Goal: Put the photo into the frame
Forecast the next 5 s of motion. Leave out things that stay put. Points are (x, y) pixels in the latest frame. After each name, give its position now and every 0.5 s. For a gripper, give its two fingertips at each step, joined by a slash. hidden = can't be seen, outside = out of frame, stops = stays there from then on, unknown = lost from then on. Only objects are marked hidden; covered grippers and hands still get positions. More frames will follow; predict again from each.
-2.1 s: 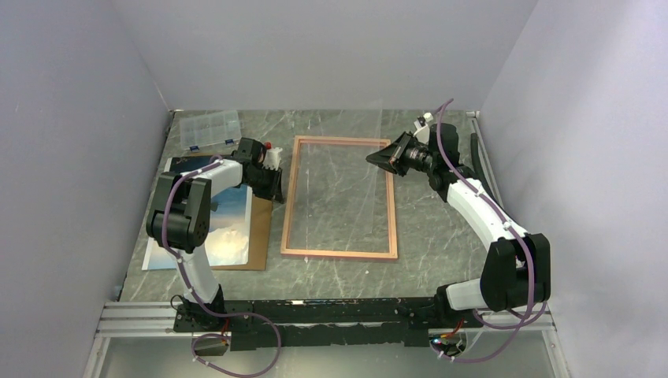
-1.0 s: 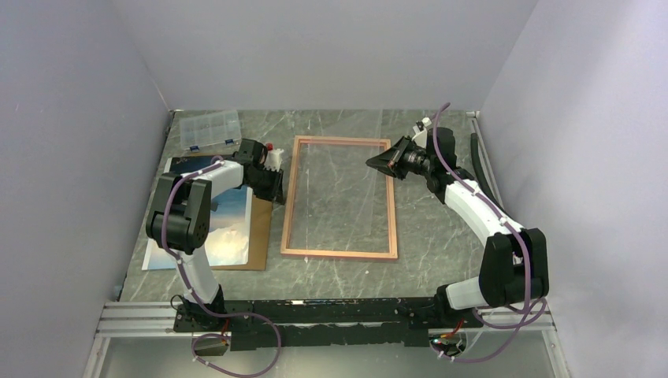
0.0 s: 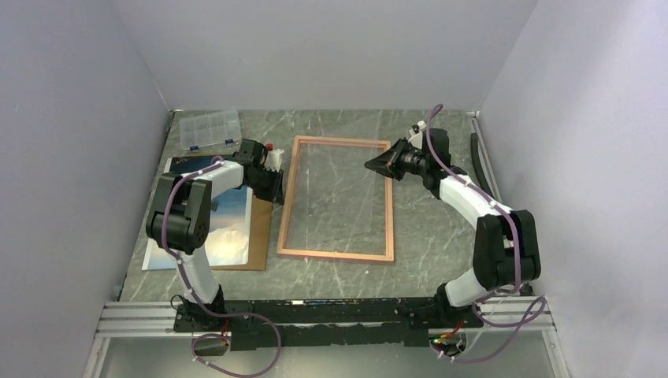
robot's right gripper: (366, 164)/(366, 164) (365, 163)/(365, 163) (363, 161)/(363, 161) (361, 159)/(361, 159) (363, 166)/(363, 166) (369, 168)/(369, 168) (370, 170)/(370, 170) (367, 176)/(373, 182) (362, 178)/(380, 186) (365, 181)/(387, 187) (364, 182)/(387, 188)

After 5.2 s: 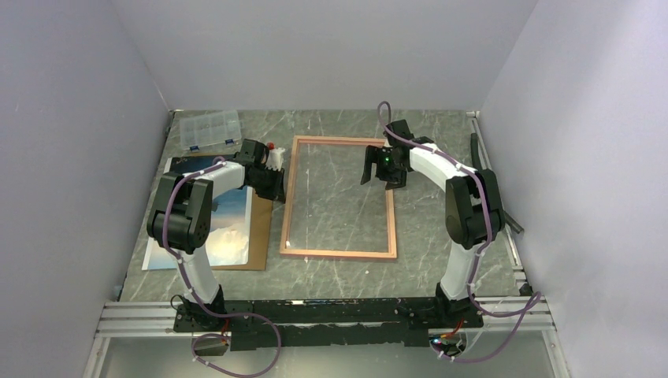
blue landscape photo: (204, 211) (204, 211) (204, 211) (204, 211) (204, 211) (204, 211) (204, 211) (219, 209) (229, 210) stops
brown backing board: (218, 212) (218, 212) (218, 212) (218, 212) (218, 212) (218, 212) (218, 212) (220, 212) (231, 211) stops
robot's left gripper: (284, 201)/(286, 201) (284, 201)/(286, 201) (294, 198)/(296, 198) (192, 161)/(210, 162) (138, 211)/(153, 211) (132, 216)/(144, 215) (143, 211)/(154, 211) (160, 212)/(171, 212) (171, 213)/(183, 213) (174, 221)/(185, 221) (181, 230)/(190, 230)
robot's right gripper: (363, 183)/(386, 188) (365, 180)/(388, 185) (367, 172)/(392, 179) (294, 175)/(319, 175) (267, 204)/(291, 201) (265, 205)/(289, 202) (264, 208)/(288, 206) (260, 206)/(283, 205) (259, 206)/(282, 206) (265, 223)/(287, 221) (267, 240)/(288, 235)

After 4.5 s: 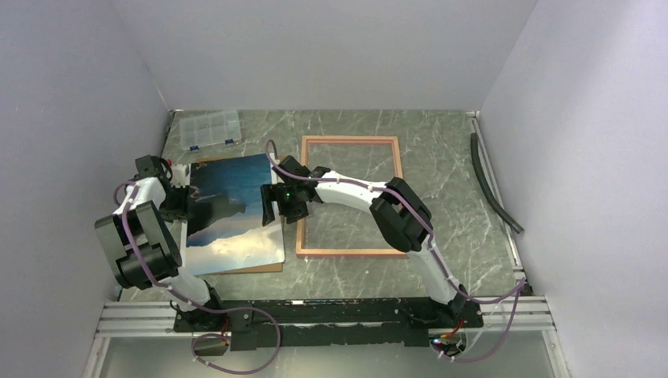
blue landscape photo: (232, 213) (232, 213) (232, 213) (232, 213) (231, 212) (230, 211) (231, 211) (239, 200) (299, 157) (382, 108) (356, 181)
robot's left gripper: (174, 221)/(185, 221) (181, 230)/(190, 230) (182, 229)/(190, 229) (183, 229)/(190, 229) (183, 228)/(191, 229) (183, 228)/(190, 228) (185, 230)/(193, 230) (182, 218)/(195, 218) (180, 201)/(193, 200) (189, 200)/(202, 199) (189, 200)/(203, 200)
robot's right gripper: (265, 224)/(288, 222) (266, 240)/(288, 236) (267, 248)/(284, 245) (267, 247)/(283, 245) (265, 236)/(280, 237) (264, 227)/(275, 232) (265, 225)/(275, 231) (271, 222)/(271, 222) (344, 161)/(344, 161) (382, 153)/(382, 153) (344, 207)/(344, 207)

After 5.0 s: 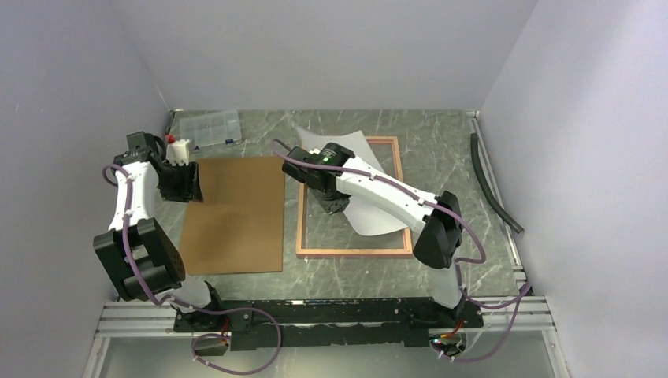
robot's left gripper: (190, 200)/(203, 200) (192, 201)/(205, 201) (193, 204)/(206, 204) (193, 204)/(206, 204) (192, 204)/(207, 204) (190, 204)/(208, 205) (180, 203)/(199, 204) (150, 220)/(169, 222) (158, 230)/(172, 231) (178, 224)/(187, 225) (194, 221)/(196, 221)
robot's right gripper: (343, 208)/(343, 208) (327, 225)/(327, 225) (318, 212)/(318, 212) (328, 211)/(328, 211) (327, 218)/(327, 218) (310, 214)/(328, 215) (298, 212)/(318, 213) (267, 218)/(290, 216) (267, 214)/(290, 214) (261, 211)/(285, 214) (257, 202)/(278, 209)

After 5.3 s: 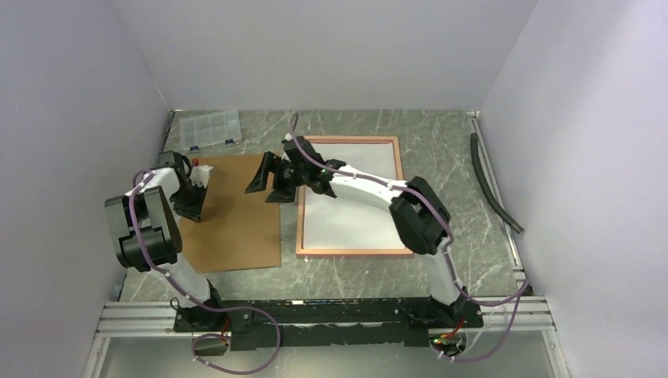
brown backing board: (231, 212) (231, 212) (232, 211) (234, 210) (236, 209) (237, 210) (237, 210) (238, 210) (244, 208) stops
robot's left gripper: (199, 220)/(201, 221) (183, 216)/(187, 216) (180, 217)/(182, 217) (190, 217)/(191, 217) (197, 215)/(199, 215) (210, 213)/(211, 213) (188, 204)/(191, 204) (187, 218)/(187, 218) (196, 215)/(196, 215) stops
robot's right gripper: (248, 190)/(267, 199) (255, 194)/(278, 198) (267, 209)/(291, 209) (261, 206)/(285, 208) (261, 199)/(283, 206) (253, 189)/(273, 200) (254, 191)/(278, 196) (264, 204)/(289, 206) (262, 202)/(287, 204) (276, 203)/(301, 205) (272, 201)/(297, 203)

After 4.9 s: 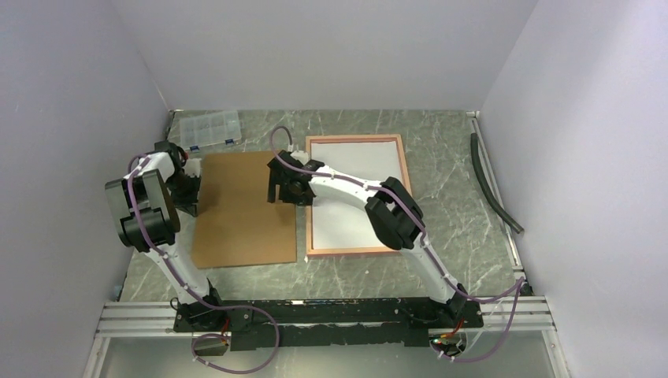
brown backing board: (245, 208) (247, 209) (248, 209) (250, 210) (250, 211) (250, 211) (252, 210) (254, 210) (260, 210) (274, 210) (279, 210)
robot's left gripper: (197, 215)/(197, 215) (200, 215)/(200, 215) (213, 213)/(213, 213) (237, 212)/(237, 212) (196, 205)/(196, 205) (202, 212)/(202, 212) (205, 211)/(205, 211) (209, 211)/(209, 211) (215, 207)/(215, 207) (229, 205)/(229, 205) (226, 210)/(226, 210)
robot's right gripper: (274, 201)/(299, 204) (272, 198)/(296, 204) (272, 195)/(295, 204) (287, 186)/(309, 196) (269, 197)/(295, 200) (278, 206)/(306, 206) (275, 206)/(303, 208) (277, 203)/(304, 208) (281, 203)/(308, 209) (298, 203)/(324, 212) (309, 195)/(336, 203)

